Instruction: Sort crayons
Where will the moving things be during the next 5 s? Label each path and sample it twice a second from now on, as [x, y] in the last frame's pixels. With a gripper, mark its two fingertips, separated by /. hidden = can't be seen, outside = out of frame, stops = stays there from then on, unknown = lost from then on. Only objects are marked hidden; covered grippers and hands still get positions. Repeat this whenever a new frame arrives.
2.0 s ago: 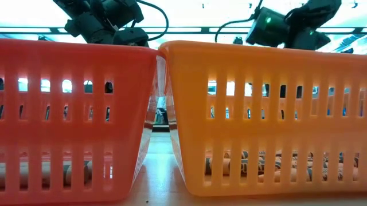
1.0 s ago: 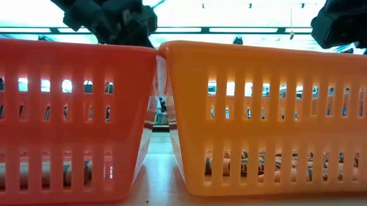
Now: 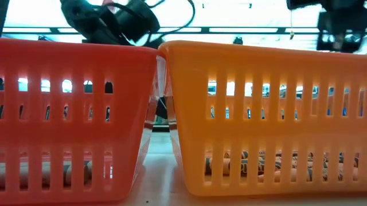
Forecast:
left gripper: [153, 120]/[167, 118] [168, 126]/[181, 121] [170, 131]/[182, 127] [171, 138]/[179, 135] [171, 138]/[176, 135] [162, 129]/[166, 126] [137, 103]/[140, 101] [80, 83]/[85, 82] [14, 96]/[21, 94] [19, 91]/[30, 89] [73, 90]/[85, 87]
right gripper: outside [281, 0]/[283, 11] [272, 0]/[274, 8] outside outside outside [248, 8]/[250, 24] [241, 25]/[244, 37] [232, 28]/[234, 40] [228, 34]/[230, 45] [220, 32]/[223, 44]

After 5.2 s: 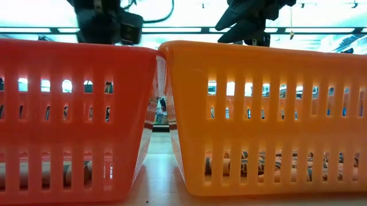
purple crayon: hidden hidden hidden hidden hidden [184, 137] [180, 137] hidden [161, 108] hidden hidden
left gripper: [103, 92]/[115, 89] [139, 108]/[150, 105] [166, 117]/[178, 113] [183, 125]/[195, 121] [188, 130]/[199, 126] [184, 136]/[191, 133] [180, 138]/[185, 135] [172, 132]/[175, 130] [152, 112]/[155, 110] [105, 86]/[109, 85] [28, 83]/[33, 81]
right gripper: [216, 29]/[218, 42] [216, 31]/[218, 44] [219, 29]/[222, 44] [240, 32]/[244, 46] [255, 30]/[259, 46] [256, 28]/[261, 45] [256, 29]/[261, 45] [256, 33]/[261, 47] [253, 35]/[257, 48] [251, 34]/[254, 47] [251, 33]/[254, 46]

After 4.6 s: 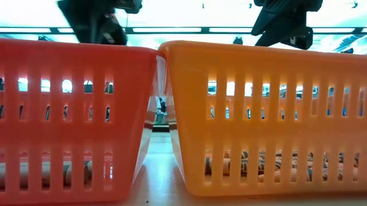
left gripper: [95, 81]/[99, 80] [11, 83]/[16, 82] [0, 91]/[4, 89] [14, 103]/[21, 100] [49, 103]/[58, 100] [83, 103]/[95, 100] [125, 113]/[136, 109] [161, 121]/[172, 117] [171, 129]/[183, 125] [174, 131]/[187, 127] [179, 134]/[189, 130]
right gripper: [251, 34]/[254, 47] [251, 33]/[253, 46] [250, 32]/[253, 46] [248, 33]/[251, 45] [243, 34]/[246, 46] [238, 35]/[241, 47] [229, 44]/[234, 57] [229, 50]/[235, 64] [229, 51]/[236, 64] [227, 49]/[234, 62] [226, 46]/[231, 60]

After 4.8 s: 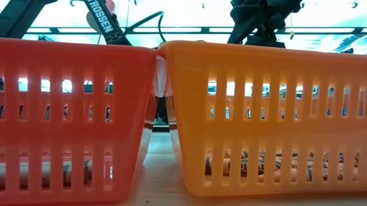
left gripper: [179, 133]/[190, 129] [179, 136]/[186, 132] [173, 137]/[177, 134] [141, 118]/[145, 115] [81, 95]/[85, 94] [8, 90]/[12, 88] [0, 101]/[8, 98] [41, 98]/[52, 95] [97, 101]/[109, 98] [132, 110]/[143, 107] [134, 115]/[146, 112]
right gripper: [225, 46]/[231, 60] [226, 46]/[231, 60] [227, 47]/[232, 60] [227, 46]/[232, 59] [224, 43]/[228, 54] [216, 35]/[220, 45] [209, 28]/[213, 40] [206, 31]/[210, 42] [210, 53]/[216, 62] [219, 91]/[227, 97] [215, 116]/[227, 118]

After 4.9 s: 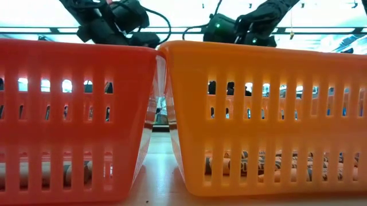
left gripper: [134, 116]/[145, 112] [137, 112]/[149, 112] [140, 109]/[154, 111] [141, 106]/[156, 111] [133, 107]/[148, 109] [126, 109]/[141, 108] [118, 111]/[133, 108] [109, 115]/[123, 112] [99, 118]/[114, 116] [104, 122]/[119, 118] [113, 130]/[125, 127]
right gripper: [214, 114]/[227, 117] [216, 122]/[228, 123] [217, 130]/[228, 129] [219, 133]/[230, 131] [225, 118]/[236, 118] [231, 103]/[243, 105] [248, 90]/[259, 93] [308, 82]/[313, 88] [366, 74]/[366, 83] outside outside

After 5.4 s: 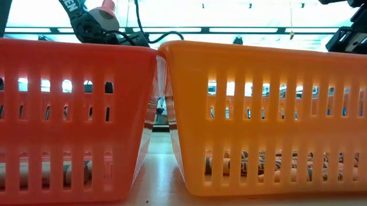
left gripper: [121, 138]/[131, 134] [122, 138]/[127, 135] [130, 125]/[134, 122] [128, 92]/[132, 90] [66, 59]/[71, 57] [13, 55]/[15, 53] [0, 89]/[0, 87] [19, 105]/[22, 102] [51, 98]/[57, 96] [83, 92]/[93, 89] [97, 89]/[108, 87]
right gripper: [361, 77]/[366, 80] [360, 77]/[366, 80] [353, 80]/[366, 81] [339, 78]/[352, 80] [315, 69]/[325, 74] [279, 42]/[281, 53] [250, 35]/[252, 49] [244, 54]/[249, 65] [246, 76]/[255, 83] [249, 99]/[261, 102] [249, 111]/[262, 113]

